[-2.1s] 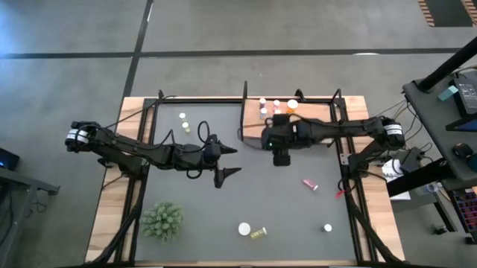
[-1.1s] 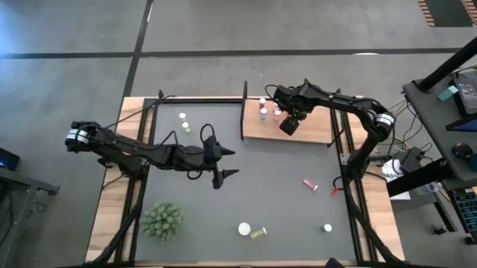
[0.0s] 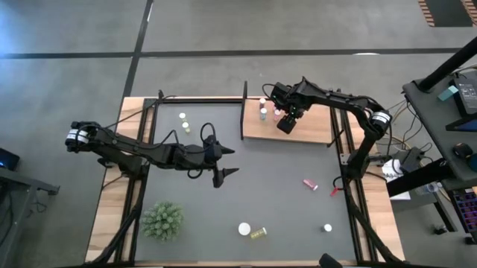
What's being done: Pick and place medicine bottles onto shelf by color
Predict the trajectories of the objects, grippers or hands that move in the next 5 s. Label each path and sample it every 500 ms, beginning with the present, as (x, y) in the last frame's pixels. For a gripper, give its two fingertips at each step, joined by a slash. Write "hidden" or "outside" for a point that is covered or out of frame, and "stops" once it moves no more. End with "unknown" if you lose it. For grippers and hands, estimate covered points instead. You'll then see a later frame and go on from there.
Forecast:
robot's right gripper: (290, 121)/(295, 114) (290, 121)/(295, 114) (293, 119)/(297, 112) (293, 119)/(297, 112) (292, 120)/(297, 113) (290, 119)/(295, 111) (291, 120)/(296, 111) (299, 121)/(305, 112) (299, 135)/(307, 127) (304, 165)/(312, 157) (312, 191)/(321, 184)

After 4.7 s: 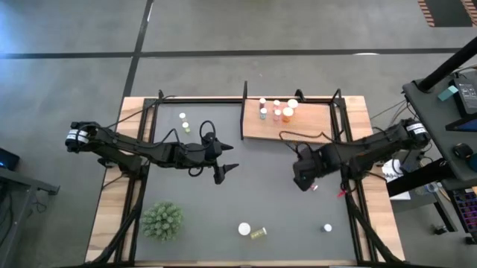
robot's right gripper: (306, 176)/(314, 169) (320, 202)/(329, 195) (326, 223)/(337, 217) (323, 229)/(333, 223) (323, 231)/(332, 224) (323, 230)/(331, 225) (326, 231)/(332, 226) (323, 231)/(328, 227) (296, 199)/(299, 194) (278, 166)/(280, 161) (268, 157)/(269, 152)

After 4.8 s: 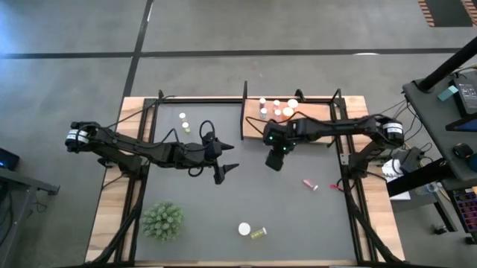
robot's left gripper: (234, 148)/(239, 163) (234, 148)/(239, 163) (233, 149)/(237, 164) (233, 149)/(237, 164) (232, 149)/(237, 165) (231, 151)/(236, 166) (232, 155)/(236, 171) stops
robot's right gripper: (271, 157)/(273, 152) (269, 155)/(271, 150) (266, 157)/(267, 151) (265, 158)/(267, 150) (278, 159)/(281, 150) (280, 191)/(283, 180) (268, 225)/(267, 214) (263, 235)/(261, 224) (263, 236)/(261, 227) stops

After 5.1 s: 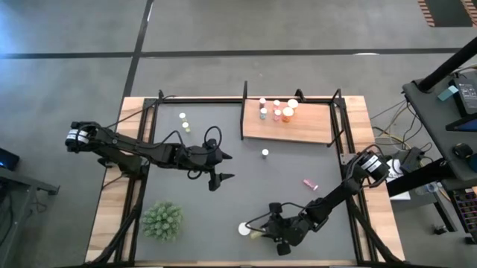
yellow bottle with white cap: (259, 234) (268, 218) (286, 175) (298, 153) hidden hidden hidden hidden hidden hidden hidden
robot's right gripper: (261, 235)/(260, 229) (271, 222)/(272, 216) (289, 180)/(292, 176) (301, 157)/(305, 153) (311, 144)/(315, 140) (310, 149)/(313, 144) (312, 155)/(314, 150) (306, 160)/(307, 155) (302, 161)/(303, 156) (299, 161)/(300, 156) (298, 161)/(299, 156)

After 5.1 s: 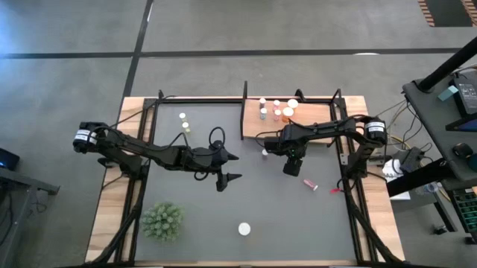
robot's left gripper: (239, 159)/(242, 174) (239, 159)/(242, 174) (239, 159)/(242, 175) (239, 159)/(242, 175) (239, 159)/(242, 174) (239, 156)/(243, 171) (239, 154)/(243, 169) (239, 152)/(243, 167) (239, 150)/(243, 165) (240, 149)/(244, 164) (253, 148)/(255, 166)
robot's right gripper: (297, 161)/(299, 156) (294, 161)/(296, 156) (294, 161)/(295, 155) (295, 161)/(295, 155) (296, 160)/(296, 155) (302, 141)/(303, 136) (308, 123)/(311, 119) (311, 119)/(314, 116) (311, 117)/(314, 113) (307, 125)/(311, 121) (292, 146)/(294, 141)

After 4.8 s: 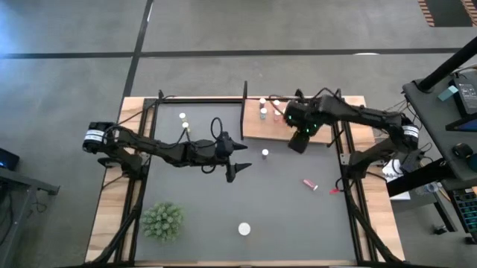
robot's left gripper: (247, 148)/(251, 163) (256, 148)/(258, 167) (257, 154)/(258, 171) (256, 154)/(258, 166) (257, 158)/(257, 167) (257, 161)/(257, 166) (256, 162)/(257, 168) (257, 162)/(257, 168) (256, 155)/(257, 161) (254, 149)/(256, 155) (255, 149)/(257, 155)
robot's right gripper: (299, 137)/(302, 132) (275, 156)/(276, 150) (267, 159)/(267, 154) (265, 164)/(265, 158) (264, 166)/(264, 161) (263, 166)/(263, 160) (262, 165)/(262, 160) (260, 165)/(260, 157) (268, 160)/(266, 151) (273, 154)/(271, 143) (267, 155)/(265, 141)

